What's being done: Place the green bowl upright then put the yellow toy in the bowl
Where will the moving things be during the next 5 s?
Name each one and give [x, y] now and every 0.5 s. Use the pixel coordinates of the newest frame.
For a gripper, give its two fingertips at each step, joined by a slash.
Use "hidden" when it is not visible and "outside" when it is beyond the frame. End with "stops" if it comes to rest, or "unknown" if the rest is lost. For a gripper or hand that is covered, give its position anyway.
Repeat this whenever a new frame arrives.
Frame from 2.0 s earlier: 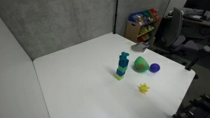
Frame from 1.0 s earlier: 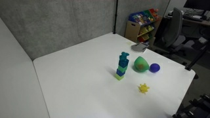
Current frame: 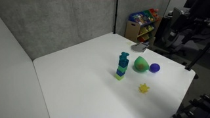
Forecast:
green bowl: [141, 64] [141, 64] [141, 64] [141, 64] [141, 64] [141, 64] [141, 64] [141, 64] [141, 64] [145, 62] [144, 61]
gripper: [184, 43]/[171, 42] [175, 50]/[163, 49] [171, 53]/[160, 52] [170, 53]/[160, 51] [167, 54]/[157, 53] [161, 57]/[152, 56] [153, 58]/[145, 57] [146, 61]/[139, 60] [141, 62]/[137, 62] [140, 62]/[140, 62] [139, 63]/[139, 63]

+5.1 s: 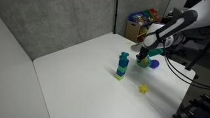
green bowl: [144, 61] [142, 61] [140, 61] [139, 61] stops
purple ball: [154, 64] [153, 63] [151, 61] [149, 60] [148, 61] [148, 61] [148, 61] hidden hidden [148, 61] [148, 61]
gripper: [139, 63]/[138, 63] [136, 61]/[136, 61] [135, 62]/[134, 62] [136, 57]/[131, 59] [141, 57]/[133, 58] [145, 62]/[137, 63] [145, 70]/[139, 71] [148, 79]/[142, 82] [150, 83]/[145, 86] [148, 85]/[144, 89] [147, 87]/[144, 91]

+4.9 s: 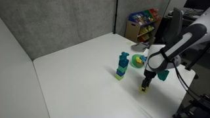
yellow spiky toy: [144, 88] [143, 87] [143, 73] [142, 61] [140, 58] [139, 59] [137, 60] stops
gripper: [148, 87]/[144, 91] [146, 87]/[144, 90] [146, 75]/[143, 77] [145, 61]/[142, 61] [142, 58]/[139, 58] [142, 59]/[137, 59] [145, 53]/[137, 53] [147, 48]/[139, 47] [155, 44]/[147, 44] [171, 36]/[162, 37] [193, 22]/[183, 25]

